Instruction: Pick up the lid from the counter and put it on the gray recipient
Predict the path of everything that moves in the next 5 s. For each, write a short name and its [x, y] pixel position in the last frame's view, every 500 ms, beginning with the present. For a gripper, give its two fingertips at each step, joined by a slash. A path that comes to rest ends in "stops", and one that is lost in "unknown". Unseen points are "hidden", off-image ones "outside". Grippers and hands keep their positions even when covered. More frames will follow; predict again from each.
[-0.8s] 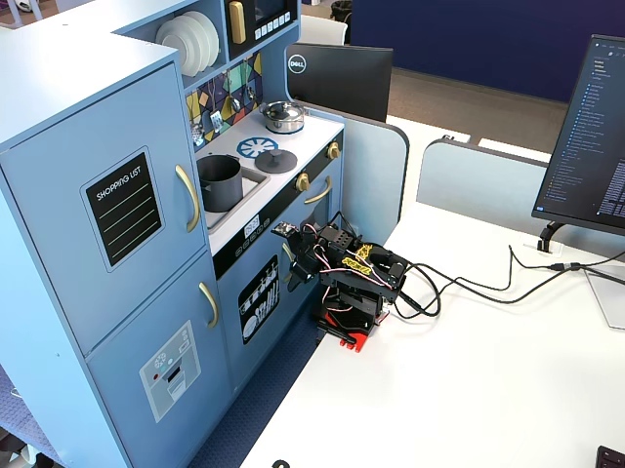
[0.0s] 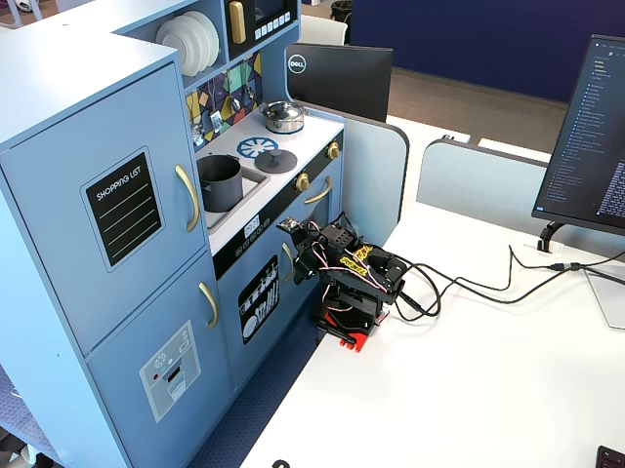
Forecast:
gray round lid: [275, 161] [275, 161] [275, 161] [275, 161] [275, 161] [275, 161] [275, 161] [275, 161] [275, 161] [273, 158] [260, 144]
black robot gripper: [295, 286]/[297, 283] [279, 256]/[282, 253] [266, 224]/[271, 219] [266, 187]/[274, 181] [278, 161]/[288, 157] [273, 159]/[294, 153] [264, 158]/[290, 152] [263, 156]/[286, 151] [266, 155]/[282, 151] [267, 151]/[277, 148] [252, 137]/[262, 134]

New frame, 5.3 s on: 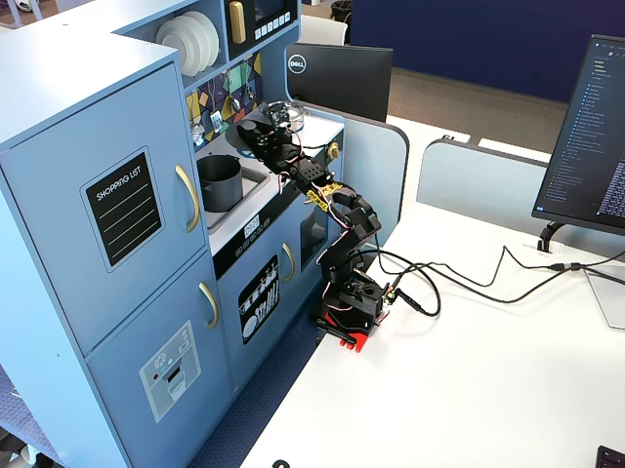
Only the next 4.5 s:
gray round lid: [247, 136] [228, 151] [219, 162] [218, 165] stops
black robot gripper: [239, 130]/[249, 126] [220, 145]/[228, 139] [210, 157]/[220, 151] [209, 161]/[219, 153] [205, 165]/[217, 153] [208, 164]/[224, 146] [262, 212]/[273, 200] [266, 271]/[270, 266] [292, 292]/[295, 289] [290, 290]/[293, 287]

